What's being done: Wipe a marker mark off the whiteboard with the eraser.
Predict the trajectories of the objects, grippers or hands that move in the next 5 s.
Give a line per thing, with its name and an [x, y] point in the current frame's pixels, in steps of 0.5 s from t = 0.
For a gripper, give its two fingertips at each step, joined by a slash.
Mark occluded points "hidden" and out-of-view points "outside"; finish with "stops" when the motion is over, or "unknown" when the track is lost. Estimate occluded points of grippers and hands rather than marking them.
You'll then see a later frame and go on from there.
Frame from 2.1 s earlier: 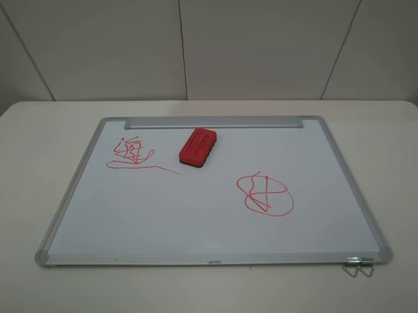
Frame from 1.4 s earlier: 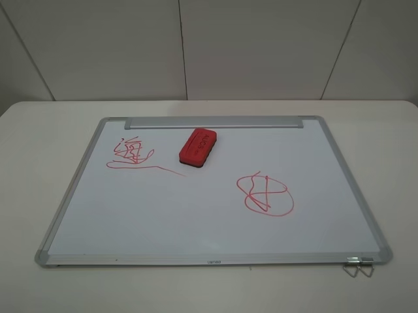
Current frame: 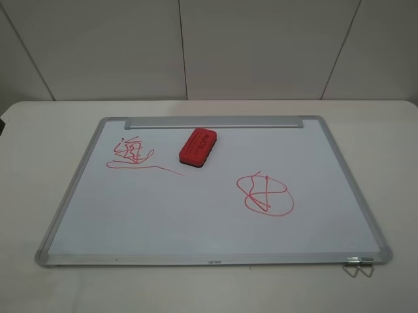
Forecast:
red whiteboard eraser: [198, 147] [198, 147] [198, 147] [198, 147] [198, 147] [197, 148] [195, 148] [192, 149] [194, 150] [198, 155] [195, 171]
black robot gripper: outside outside outside [181, 128]/[217, 135] [181, 134]/[216, 141] [181, 140]/[215, 147] [180, 143]/[210, 150] [179, 146]/[206, 153] [182, 148]/[207, 156] [186, 153]/[211, 163] [183, 167]/[207, 179]

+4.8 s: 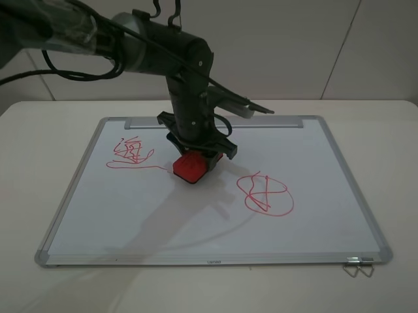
red whiteboard eraser: [197, 162] [190, 177] [176, 171] [158, 165] [140, 159] [140, 159] [164, 168] [131, 151] [106, 145] [137, 149] [170, 160]
black robot gripper: [185, 159]/[210, 171] [178, 174]/[202, 185] [164, 168]/[189, 177] [146, 162]/[171, 171] [128, 156]/[153, 164] [128, 157]/[154, 165] [152, 165]/[178, 175] [118, 150]/[144, 156] [92, 147]/[120, 150] [123, 149]/[149, 154] [159, 158]/[184, 166]

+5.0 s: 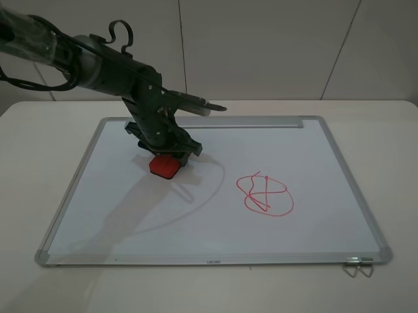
red whiteboard eraser: [170, 160] [140, 147] [111, 141] [97, 126] [93, 162] [89, 201] [92, 214] stops
black robot gripper: [159, 158]/[184, 166] [127, 147]/[152, 153] [98, 143]/[125, 146] [82, 128]/[113, 130] [76, 165]/[110, 165] [71, 204]/[107, 202] [71, 202]/[114, 199] [65, 162]/[99, 163] [59, 130]/[78, 135] outside outside

